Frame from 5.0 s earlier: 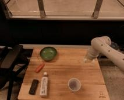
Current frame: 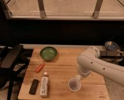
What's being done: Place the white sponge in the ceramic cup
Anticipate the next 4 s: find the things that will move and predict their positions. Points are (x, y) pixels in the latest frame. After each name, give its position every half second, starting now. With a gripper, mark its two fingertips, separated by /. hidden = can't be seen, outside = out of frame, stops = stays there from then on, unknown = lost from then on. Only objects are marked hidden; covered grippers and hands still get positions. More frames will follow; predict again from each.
white sponge: (79, 77) (78, 78) (77, 79) (76, 80) (75, 81) (74, 82) (73, 83) (73, 85) (73, 86)
robot's right gripper: (81, 78)/(79, 76) (80, 84)/(77, 82) (79, 83)/(77, 81) (77, 83)/(76, 81) (77, 82)/(75, 81) (76, 82)/(74, 80) (75, 83)/(73, 82) (78, 88)/(70, 82) (79, 90)/(69, 81)

